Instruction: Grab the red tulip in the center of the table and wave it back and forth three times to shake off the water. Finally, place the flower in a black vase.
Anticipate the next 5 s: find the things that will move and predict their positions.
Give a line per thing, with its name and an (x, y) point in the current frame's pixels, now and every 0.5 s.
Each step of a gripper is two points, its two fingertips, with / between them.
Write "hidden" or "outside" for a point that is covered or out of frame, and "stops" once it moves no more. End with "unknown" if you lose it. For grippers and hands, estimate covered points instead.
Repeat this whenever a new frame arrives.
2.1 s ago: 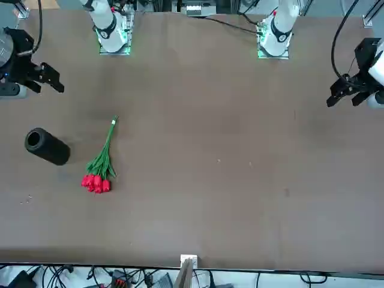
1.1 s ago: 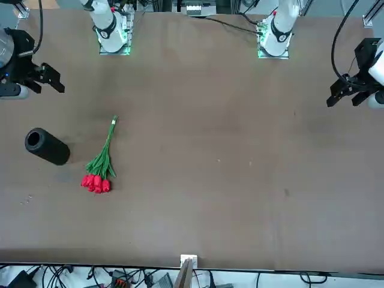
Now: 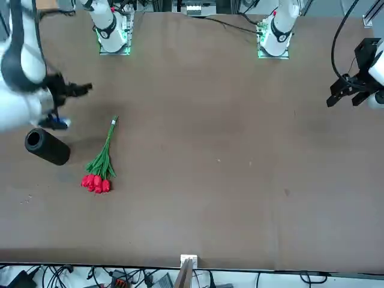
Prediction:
red tulip bouquet: (101, 162) (101, 162) (101, 162) (101, 162) (101, 162) (100, 161) (100, 161) (92, 169) (57, 179) (17, 182) (0, 174)
left gripper: (92, 86)/(86, 92) (102, 121)/(95, 129) (106, 141)/(99, 150) (112, 147)/(106, 155) (112, 148)/(106, 155) (111, 148)/(106, 154) (109, 149)/(106, 153) (101, 154)/(99, 158) (73, 163)/(71, 167) (48, 170)/(46, 174) outside

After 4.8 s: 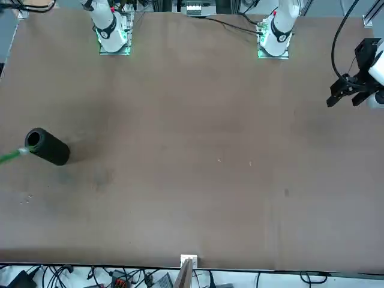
red tulip bouquet: (0, 174) hidden (29, 174) (54, 160) (28, 156) (4, 154) (0, 153) (23, 158) (47, 151) (13, 146) (0, 139)
left gripper: outside outside (64, 153)/(61, 164) (89, 143)/(86, 153) (60, 139)/(55, 148) outside outside (62, 142)/(58, 152) (82, 132)/(78, 142) (31, 131)/(28, 141) outside

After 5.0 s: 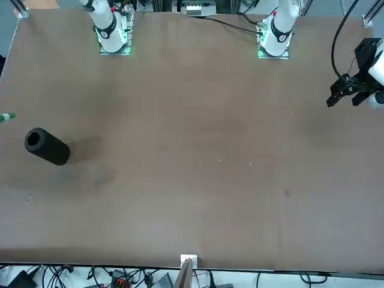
red tulip bouquet: (0, 139) (0, 149) (58, 143) (64, 138) (0, 133) (0, 127) (0, 135) (0, 141) (0, 147) stops
left gripper: outside (15, 136)/(13, 146) (94, 124)/(91, 134) (97, 120)/(94, 130) outside outside outside outside outside (10, 143)/(6, 152) (14, 143)/(10, 151)

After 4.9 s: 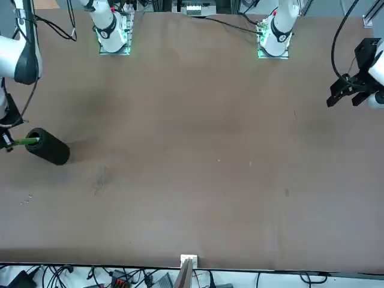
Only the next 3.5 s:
red tulip bouquet: (0, 149) (0, 152) (1, 155) (6, 162) (9, 164) stops
left gripper: (13, 143)/(10, 151) (15, 144)/(11, 151) (18, 141)/(14, 145) (24, 121)/(17, 124) (25, 95)/(10, 93) (29, 78)/(4, 76) (46, 91)/(22, 92) (63, 93)/(39, 96)

